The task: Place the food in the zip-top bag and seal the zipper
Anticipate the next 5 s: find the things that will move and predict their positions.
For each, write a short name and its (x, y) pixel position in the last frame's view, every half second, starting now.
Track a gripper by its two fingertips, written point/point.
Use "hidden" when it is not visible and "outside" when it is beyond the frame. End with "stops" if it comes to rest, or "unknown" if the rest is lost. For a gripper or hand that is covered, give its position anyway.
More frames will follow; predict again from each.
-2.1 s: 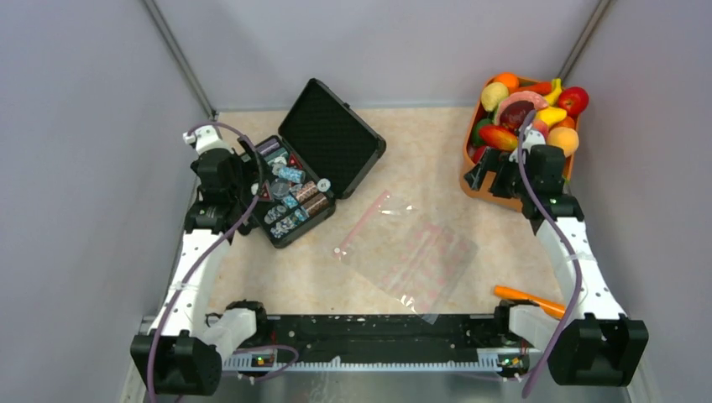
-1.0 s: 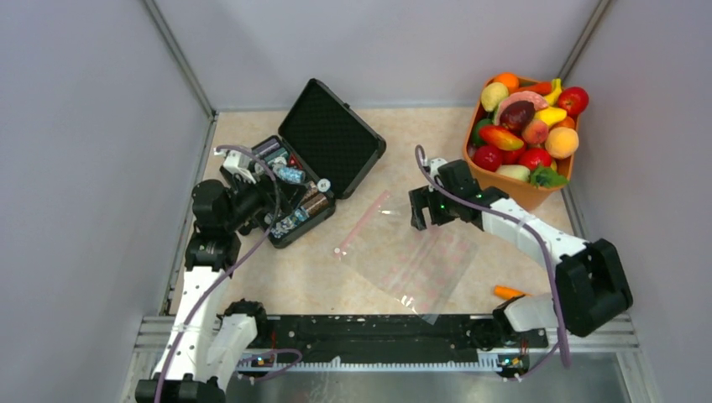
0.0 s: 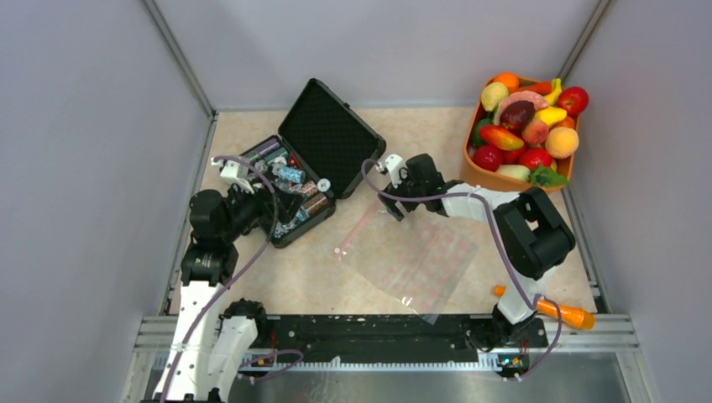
clear zip-top bag: (407, 254) (407, 254) (403, 250) (396, 244) (395, 242) (393, 240) (391, 238) (388, 222) (395, 212) stops
robot's left gripper: (280, 191)/(305, 194) (278, 191)/(304, 194) (278, 191)/(303, 193) (289, 194)/(311, 197) (339, 213)/(354, 226) (354, 225)/(362, 234) (355, 226)/(355, 226) (371, 212)/(371, 212) (370, 203)/(370, 203) stops
robot's right gripper: (389, 210)/(405, 191) (390, 214)/(403, 198) (395, 207)/(396, 206) (395, 203)/(396, 203) (392, 193)/(392, 193) (391, 197)/(391, 197) (390, 192)/(393, 187) (391, 180)/(405, 176) (394, 177)/(404, 178) (388, 182)/(395, 183) (378, 186)/(388, 186)

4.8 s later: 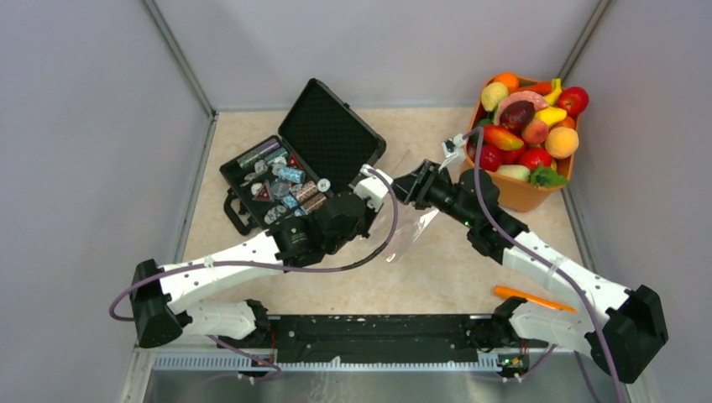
clear zip-top bag: (396, 212) (396, 212) (396, 212) (397, 213) (398, 214) (398, 214) (398, 215) (397, 217) (395, 221) (394, 225) (394, 228)

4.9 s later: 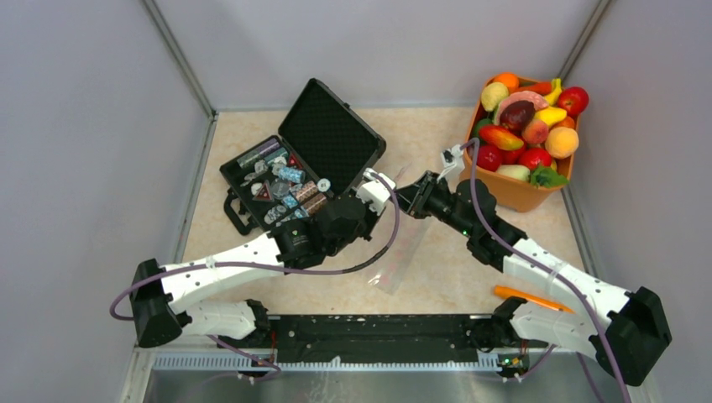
robot's left gripper: (378, 209)/(378, 209) (378, 210)/(378, 210) (379, 213)/(379, 213) (379, 214)/(379, 214) (379, 213)/(379, 213) (380, 213)/(380, 213) (371, 202)/(391, 223) (365, 193)/(389, 210) (379, 199)/(398, 213) (376, 202)/(391, 211) (369, 203)/(385, 213)

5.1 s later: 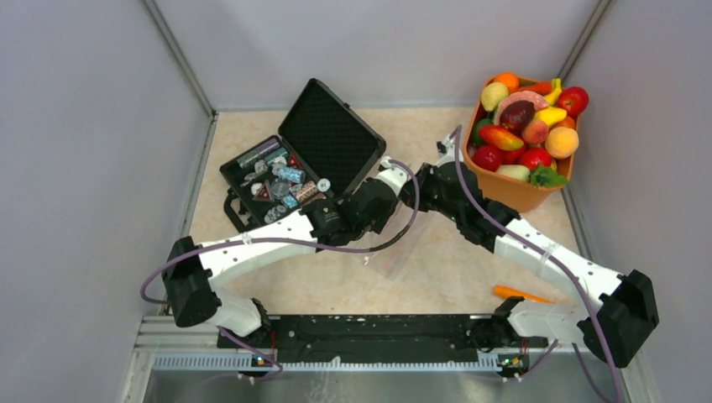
clear zip-top bag: (395, 225) (386, 216) (385, 215) (380, 193) (390, 208) (393, 211) (385, 209) stops
robot's left gripper: (371, 206)/(382, 213) (374, 203)/(374, 203) (383, 196)/(383, 196) (369, 154)/(369, 154) (377, 196)/(377, 196) (385, 209)/(385, 209) stops
robot's right gripper: (396, 189)/(396, 189) (392, 192)/(397, 193) (387, 190)/(390, 190) (374, 154)/(374, 154) (403, 220)/(403, 220) (403, 208)/(414, 210) (429, 189)/(451, 194) (503, 123)/(528, 139) (530, 126)/(554, 144) (540, 103)/(559, 122) (531, 90)/(551, 107)

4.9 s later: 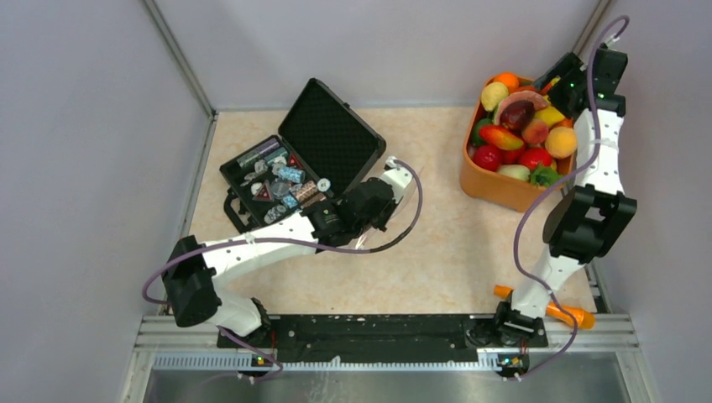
dark red apple: (516, 116) (516, 116) (516, 116) (516, 116) (516, 117) (516, 117) (530, 132) (535, 144) (529, 149) (524, 153) (524, 153)
robot's right gripper: (534, 86)/(553, 103) (530, 91)/(555, 107) (519, 100)/(544, 116) (513, 96)/(540, 110) (509, 107)/(534, 119) (513, 108)/(531, 116) (528, 103)/(548, 114) (539, 152)/(559, 166) (548, 107)/(575, 124) (533, 95)/(554, 112) (525, 96)/(543, 109)

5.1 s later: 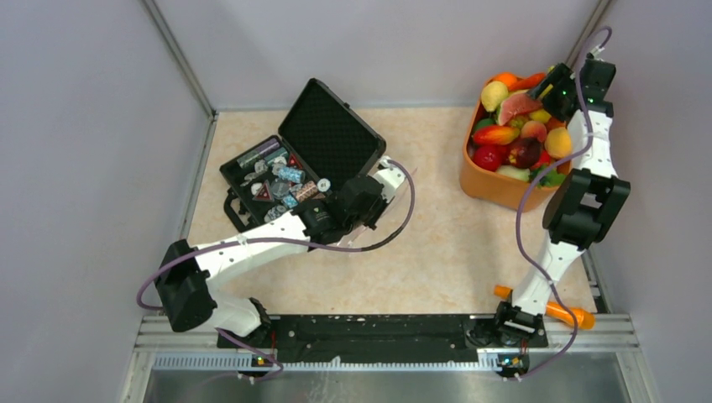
watermelon slice: (517, 107) (513, 108) (512, 109) (513, 110) (513, 108) (512, 104) (497, 109) (460, 141) (430, 183) (424, 184) (419, 174)
robot's right gripper: (526, 95)/(543, 108) (524, 100)/(534, 111) (517, 100)/(528, 114) (517, 93)/(528, 107) (515, 98)/(522, 109) (517, 99)/(518, 100) (515, 85)/(516, 86) (466, 122)/(467, 122) (434, 173)/(434, 174) (433, 175)/(433, 176) (424, 162)/(425, 163)

